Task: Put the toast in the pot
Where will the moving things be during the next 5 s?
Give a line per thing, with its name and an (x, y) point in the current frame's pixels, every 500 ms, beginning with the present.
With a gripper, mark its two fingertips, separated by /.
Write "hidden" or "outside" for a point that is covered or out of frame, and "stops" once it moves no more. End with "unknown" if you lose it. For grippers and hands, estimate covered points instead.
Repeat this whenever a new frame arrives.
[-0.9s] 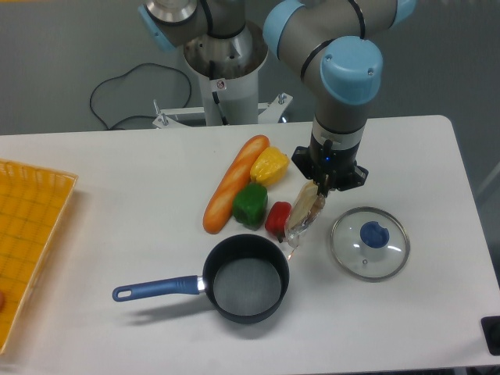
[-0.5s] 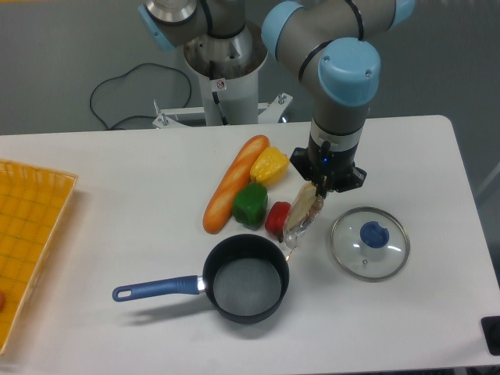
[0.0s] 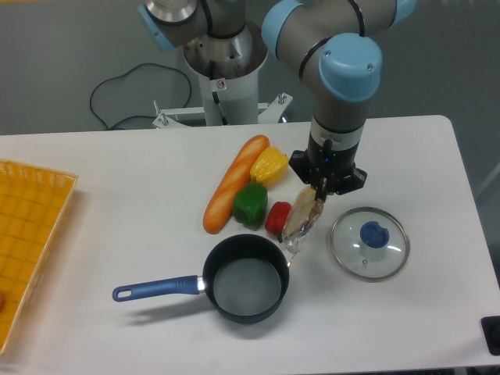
plastic-wrapped toast slice: (302, 217) (298, 229) (290, 247) (268, 273) (258, 282) (247, 293) (239, 299) (237, 297) (234, 294) (239, 292) (245, 289)
gripper: (323, 199)/(323, 199) (317, 211)/(317, 211) (310, 224)/(310, 224) (285, 250)/(285, 250) (276, 260)/(276, 260) (265, 274)/(265, 274) (258, 281)/(258, 281) (256, 279)/(256, 279) (261, 281)/(252, 278) (267, 282)/(247, 275) (270, 280)/(249, 273)

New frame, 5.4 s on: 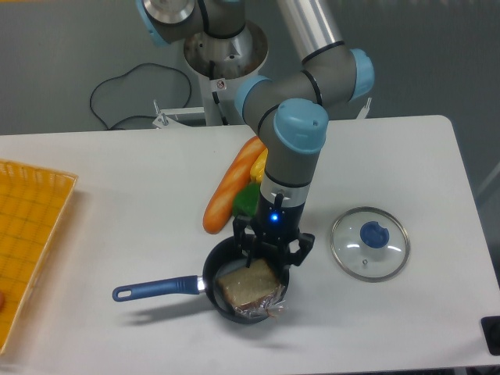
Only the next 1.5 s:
gripper: (281, 277)/(252, 267) (305, 262)/(258, 250) (321, 243)/(278, 226) (343, 214)/(307, 189)

